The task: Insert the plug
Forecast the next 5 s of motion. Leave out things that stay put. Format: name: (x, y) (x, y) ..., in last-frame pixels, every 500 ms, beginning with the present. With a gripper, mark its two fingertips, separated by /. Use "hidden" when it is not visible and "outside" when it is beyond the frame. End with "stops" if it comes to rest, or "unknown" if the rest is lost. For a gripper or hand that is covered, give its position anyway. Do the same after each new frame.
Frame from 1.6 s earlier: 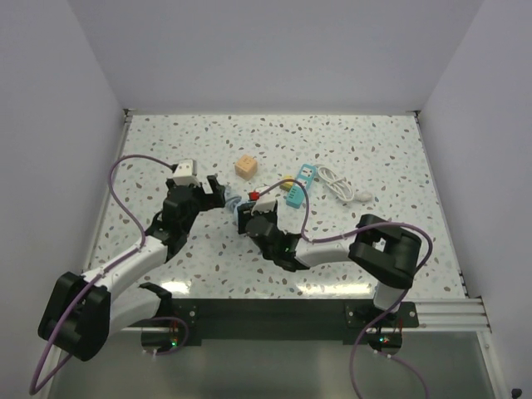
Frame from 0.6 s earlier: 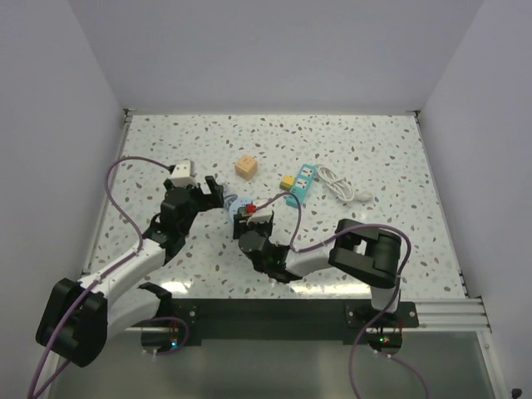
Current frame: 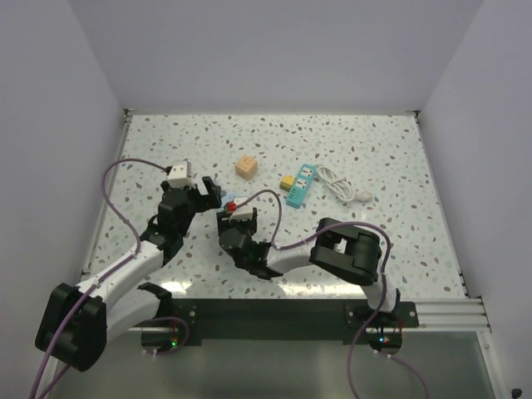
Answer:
round light blue socket: (231, 207) hidden hidden hidden hidden (221, 199) (222, 199) (223, 199) hidden (223, 202) hidden
robot's left gripper: (192, 189)/(219, 186) (181, 190)/(207, 184) (178, 189)/(204, 183) (183, 190)/(208, 185) (183, 190)/(208, 185) (197, 198)/(223, 195) (212, 206)/(237, 204) (215, 200)/(240, 198) (218, 199)/(243, 198) (222, 196)/(245, 198) (240, 202)/(259, 212)
robot's right gripper: (224, 215)/(243, 212) (216, 211)/(234, 206) (214, 210)/(232, 204) (224, 217)/(247, 207) (235, 223)/(260, 210) (258, 197)/(285, 189) (247, 196)/(272, 186) (240, 203)/(262, 191) (251, 209)/(274, 198) (272, 190)/(298, 182) (287, 179)/(313, 174)

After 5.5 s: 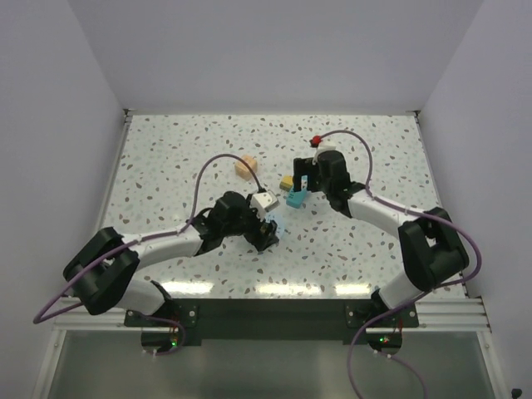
orange cube plug: (246, 166) (246, 166) (246, 166) (246, 166) (246, 166) (246, 166) (246, 166) (246, 167) (247, 167) (247, 171) (255, 150)
dark green cube plug: (265, 232) (266, 233) (264, 232) (264, 232) (256, 223) (250, 217) stops
round light blue socket: (269, 227) (269, 227) (269, 227) (269, 227) (265, 222) (263, 219) stops
robot's left gripper: (264, 220)/(278, 238) (241, 209)/(264, 225) (221, 197)/(248, 207) (216, 197)/(244, 207) (213, 198)/(241, 207) (211, 198)/(239, 206) (204, 195)/(233, 201) (204, 185)/(231, 190) (205, 182)/(231, 188) (207, 183)/(232, 190) (211, 177)/(236, 189)
robot's right gripper: (294, 179)/(320, 175) (277, 189)/(297, 182) (251, 204)/(266, 191) (253, 204)/(260, 195) (257, 199)/(258, 199) (275, 189)/(276, 189) (261, 182)/(281, 176) (237, 159)/(252, 146) (235, 168)/(248, 153) (237, 169)/(247, 159) (256, 133)/(265, 129)

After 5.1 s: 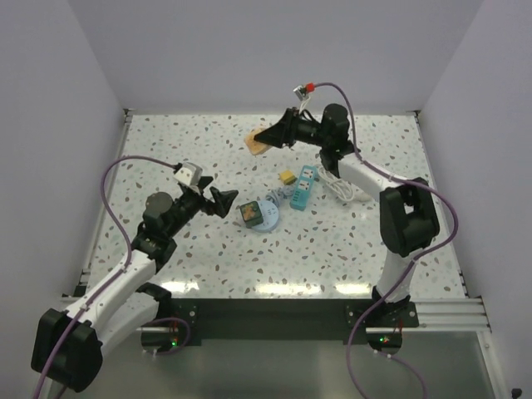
orange cube plug: (258, 141) (261, 169) (272, 184) (285, 200) (289, 218) (286, 222) (289, 221) (288, 212) (281, 203) (278, 202) (276, 202)
robot's left gripper: (213, 178)/(237, 190) (218, 175)/(240, 194) (242, 182)/(262, 206) (259, 194)/(270, 223) (271, 207)/(275, 237) (284, 216)/(284, 243) (289, 221)/(289, 238) (284, 214)/(289, 224) (280, 209)/(285, 216) (273, 206)/(279, 213) (273, 208)/(278, 215)
robot's right gripper: (255, 137)/(260, 135) (261, 155)/(259, 155) (268, 174)/(268, 169) (281, 206)/(287, 188) (285, 228)/(285, 207) (282, 231)/(279, 211) (284, 230)/(282, 212) (288, 205)/(302, 175) (273, 218)/(286, 187) (277, 220)/(289, 189) (269, 221)/(280, 189)

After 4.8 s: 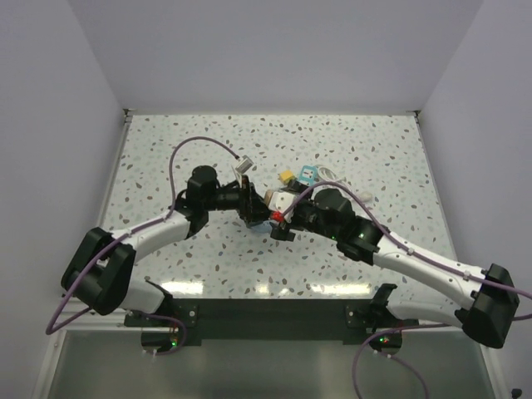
orange cube plug: (276, 202) hidden (277, 205) (285, 199) (292, 198) (293, 200) (291, 189) (291, 186) (290, 185) (288, 193) (286, 201)
teal power strip: (303, 188) (303, 188) (303, 188) (303, 188) (303, 188) (303, 188) (303, 188) (303, 188) (304, 188) (309, 193) (312, 196)
robot's left gripper: (273, 208)/(278, 215) (272, 212)/(276, 220) (272, 214)/(277, 222) (246, 187)/(259, 202) (230, 198)/(248, 211) (236, 210)/(256, 220) (234, 211)/(258, 215) (242, 209)/(267, 212) (242, 204)/(263, 209) (252, 199)/(268, 215) (244, 191)/(264, 215)
robot's right gripper: (270, 221)/(281, 189) (267, 219)/(275, 192) (270, 219)/(277, 196) (288, 196)/(295, 175) (287, 214)/(288, 196) (288, 215)/(293, 199) (285, 202)/(294, 187) (285, 199)/(293, 184) (284, 199)/(292, 183) (281, 206)/(288, 190) (281, 216)/(286, 199)

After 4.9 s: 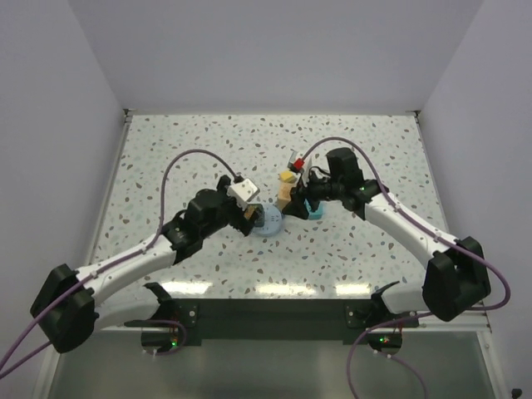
orange cube plug: (288, 197) (281, 217) (279, 228) (278, 227) (277, 226) (279, 227) (276, 223) (268, 217) (266, 211) (269, 208) (276, 202)
robot's left gripper: (241, 192)/(262, 214) (260, 205)/(273, 232) (271, 216)/(277, 237) (263, 206)/(273, 232) (265, 215)/(277, 241) (273, 221)/(281, 243) (273, 225)/(279, 242) (261, 212)/(273, 227) (259, 209)/(272, 222) (259, 207)/(273, 220) (248, 202)/(271, 218)
robot's right gripper: (283, 211)/(289, 195) (277, 240)/(274, 221) (280, 247)/(275, 227) (278, 246)/(272, 227) (278, 246)/(273, 228) (280, 246)/(275, 228) (278, 246)/(274, 226) (280, 220)/(286, 196) (263, 212)/(280, 191) (257, 214)/(269, 199) (259, 210)/(270, 196)

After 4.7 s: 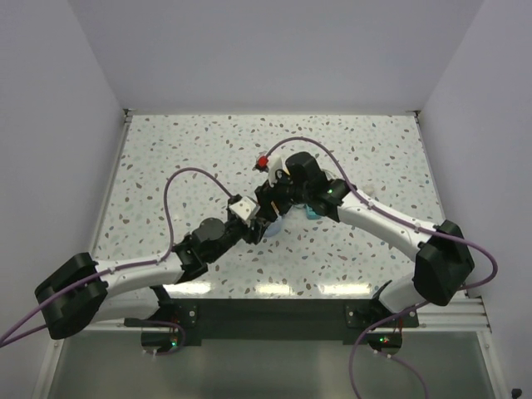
orange cube plug: (270, 207) (280, 199) (290, 191) (292, 192) (284, 206) (278, 213) (278, 211) (280, 209) stops
dark green cube plug: hidden hidden (254, 215) (254, 215) (257, 210) (259, 206) stops
robot's left gripper: (256, 205)/(271, 218) (235, 199)/(262, 211) (233, 210)/(261, 218) (247, 208)/(264, 213) (247, 199)/(263, 208) (248, 198)/(267, 213) (238, 194)/(260, 208) (223, 193)/(247, 204) stops
robot's right gripper: (257, 212)/(268, 198) (272, 198)/(285, 186) (283, 188)/(297, 177) (285, 191)/(299, 180) (277, 207)/(287, 192) (271, 218)/(278, 202) (270, 215)/(276, 198) (272, 213)/(279, 197) stops

